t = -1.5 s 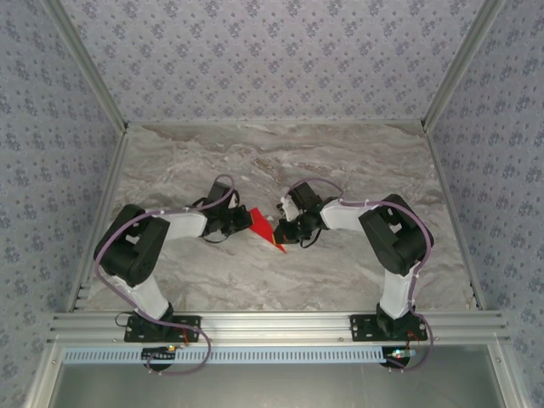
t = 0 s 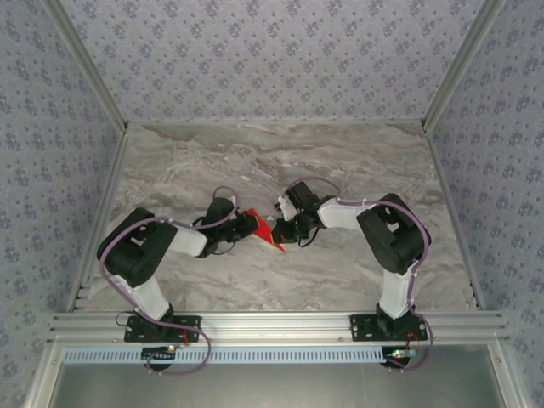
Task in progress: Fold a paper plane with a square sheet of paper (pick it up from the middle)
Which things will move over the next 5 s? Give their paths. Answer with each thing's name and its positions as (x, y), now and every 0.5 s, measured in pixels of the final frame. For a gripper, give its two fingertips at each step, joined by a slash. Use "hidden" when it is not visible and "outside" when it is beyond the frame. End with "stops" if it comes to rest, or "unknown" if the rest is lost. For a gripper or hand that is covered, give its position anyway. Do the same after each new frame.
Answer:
robot's left gripper: (255, 223)/(257, 223) (225, 216)/(226, 215) (248, 214)/(249, 214) (251, 220)/(252, 219) (227, 217)/(228, 216) (222, 207)/(224, 206) (243, 216)/(245, 215) (237, 215)/(239, 215) (222, 215)/(225, 214) (219, 214)/(241, 205) (247, 221)/(273, 214)
robot's right gripper: (275, 245)/(276, 245) (275, 246)/(276, 246) (275, 246)/(276, 246) (276, 246)/(276, 246) (276, 246)/(276, 246) (273, 243)/(274, 243) (273, 243)/(274, 243) (273, 244)/(273, 243) (271, 244)/(272, 244) (279, 224)/(296, 224) (317, 219)/(341, 224)

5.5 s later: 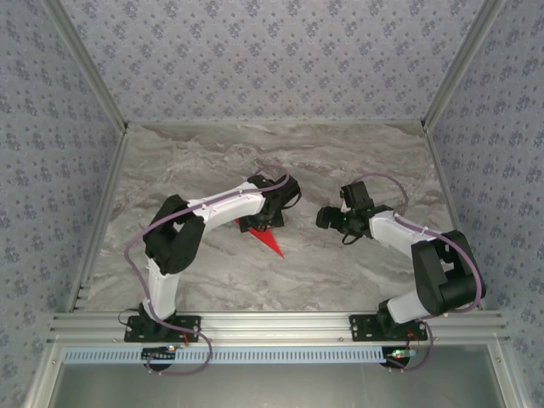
red paper plane: (259, 229) (259, 229) (259, 229) (270, 225) (280, 221) (283, 225) (283, 229) stops
robot's left gripper: (247, 226)/(270, 223) (246, 229)/(265, 226) (248, 230)/(258, 227) (252, 217)/(252, 217) (268, 203)/(268, 203) (276, 223)/(276, 223) (273, 228)/(274, 228) stops
robot's right gripper: (321, 221)/(343, 226) (320, 222)/(342, 227) (319, 224)/(340, 229) (320, 224)/(340, 229) (327, 217)/(349, 222) (302, 226)/(317, 228) (284, 232)/(292, 232) (286, 233)/(293, 233) (282, 236)/(294, 236) (280, 245)/(291, 245) (288, 243)/(290, 243)

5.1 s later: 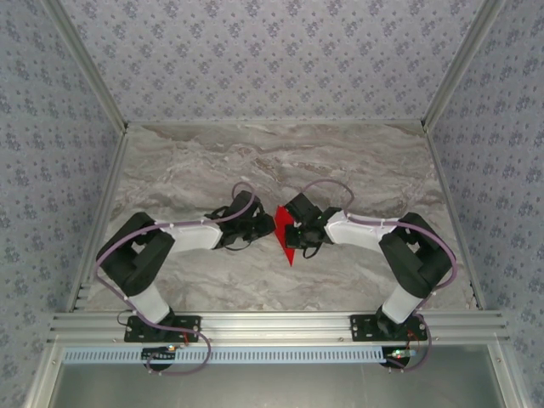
red paper plane: (286, 230) (292, 229) (291, 227) (288, 220) (286, 188) (288, 184) stops
robot's left gripper: (269, 227)/(273, 226) (232, 226)/(254, 216) (220, 231)/(247, 220) (216, 233)/(243, 222) (212, 232)/(240, 221) (212, 234)/(239, 223) (211, 232)/(239, 221) (202, 202)/(231, 190) (152, 196)/(181, 182) (131, 220)/(160, 208) (146, 205)/(175, 199)
robot's right gripper: (290, 242)/(291, 242) (296, 237)/(298, 236) (294, 238)/(298, 237) (293, 233)/(294, 233) (291, 195)/(292, 195) (291, 195)/(294, 194) (289, 194)/(295, 194) (298, 150)/(321, 155) (378, 173)/(409, 186) (385, 205)/(414, 217) (371, 195)/(400, 200)

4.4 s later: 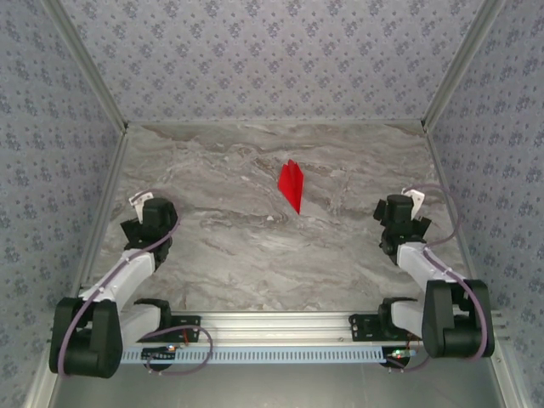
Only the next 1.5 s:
robot's left gripper: (133, 221)/(162, 209) (144, 207)/(173, 200) (153, 200)/(181, 196) (153, 198)/(182, 194)
robot's right gripper: (388, 205)/(417, 218) (375, 194)/(404, 201) (365, 196)/(394, 199) (364, 196)/(394, 198)

